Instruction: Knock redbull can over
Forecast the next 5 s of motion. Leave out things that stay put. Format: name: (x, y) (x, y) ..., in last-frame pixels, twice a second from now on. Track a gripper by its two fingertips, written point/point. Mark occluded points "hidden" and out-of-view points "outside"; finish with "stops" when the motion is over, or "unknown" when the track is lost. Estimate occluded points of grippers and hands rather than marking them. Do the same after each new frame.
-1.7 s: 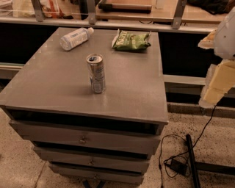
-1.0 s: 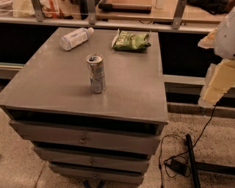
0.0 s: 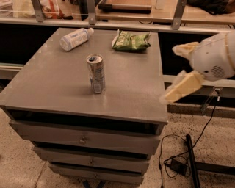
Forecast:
silver and blue Red Bull can: (96, 73) (96, 73) (96, 73) (96, 73) (96, 73) (96, 73) (96, 73) (96, 72) (94, 66) (90, 45) (91, 45)
robot gripper: (162, 101)/(173, 49) (147, 97)/(160, 47) (135, 96)/(150, 49) (124, 96)/(141, 52) (113, 95)/(133, 56) (103, 90)/(118, 60) (94, 85)/(104, 65) (88, 81)/(95, 67) (87, 75)/(94, 62) (85, 58)/(89, 42) (90, 59)/(92, 42)

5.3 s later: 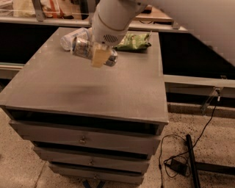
silver and blue Red Bull can: (94, 51) (109, 56) (119, 58) (113, 64) (109, 67) (106, 69) (105, 72) (96, 68) (88, 61) (83, 55) (79, 50)
robot gripper: (95, 66)/(97, 48) (111, 68)/(110, 52) (122, 68)/(118, 54) (118, 73)/(112, 59) (114, 76)/(107, 61) (110, 79)/(104, 63) (110, 82)/(103, 65) (116, 91)/(96, 53) (118, 94)/(95, 48) (117, 84)/(97, 35) (118, 76)/(100, 23)

